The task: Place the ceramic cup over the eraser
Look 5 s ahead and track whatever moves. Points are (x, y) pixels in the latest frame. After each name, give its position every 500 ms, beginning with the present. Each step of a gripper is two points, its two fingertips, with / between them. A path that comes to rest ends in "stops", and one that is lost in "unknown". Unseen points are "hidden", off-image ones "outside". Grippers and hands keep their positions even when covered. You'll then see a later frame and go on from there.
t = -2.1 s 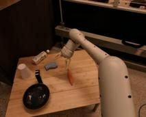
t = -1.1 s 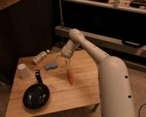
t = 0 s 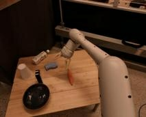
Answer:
robot's right gripper: (65, 70)/(53, 61) (65, 70)/(53, 61) (61, 69)/(48, 60) (58, 69)/(45, 61) (54, 68)/(41, 60) (48, 65)/(35, 57) (44, 65)/(30, 58) (39, 66)/(23, 60) (35, 66)/(19, 60) (34, 66)/(19, 59) (33, 68)/(19, 60)

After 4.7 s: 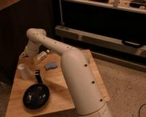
white cup: (24, 71) (24, 71) (24, 71) (24, 71) (24, 71) (25, 71) (25, 71) (25, 71) (27, 71) (32, 71) (36, 70)
robot's right gripper: (34, 67)/(19, 59) (33, 68)/(19, 60) (33, 69)/(19, 62) (33, 69)/(19, 62) (31, 70)/(17, 64) (30, 71)/(16, 66) (25, 70)/(21, 68) (24, 69)/(23, 69) (26, 68)/(25, 68) (31, 67)/(30, 67) (35, 67)/(34, 67)

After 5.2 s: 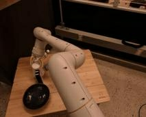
white cup: (38, 70) (39, 70) (37, 70) (37, 67) (40, 64) (44, 62) (49, 63) (51, 65) (51, 63) (51, 64) (51, 67)
robot's right gripper: (35, 67)/(34, 67) (36, 67)/(35, 67) (35, 66)/(34, 66) (34, 63)/(33, 62) (39, 60)/(38, 60) (43, 58)/(43, 58) (47, 59)/(47, 59) (51, 61)/(51, 60) (50, 58)/(49, 57) (48, 61)/(47, 60) (48, 64)/(47, 64)

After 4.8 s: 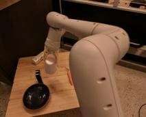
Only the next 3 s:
white cup: (51, 66) (51, 68) (52, 67) (51, 63) (47, 63) (42, 66) (38, 67)
robot's right gripper: (48, 62)/(47, 62) (48, 66)/(47, 66) (49, 64)/(48, 64) (50, 59)/(49, 59) (45, 58)/(44, 58) (40, 61)/(39, 61) (36, 64)/(35, 64)

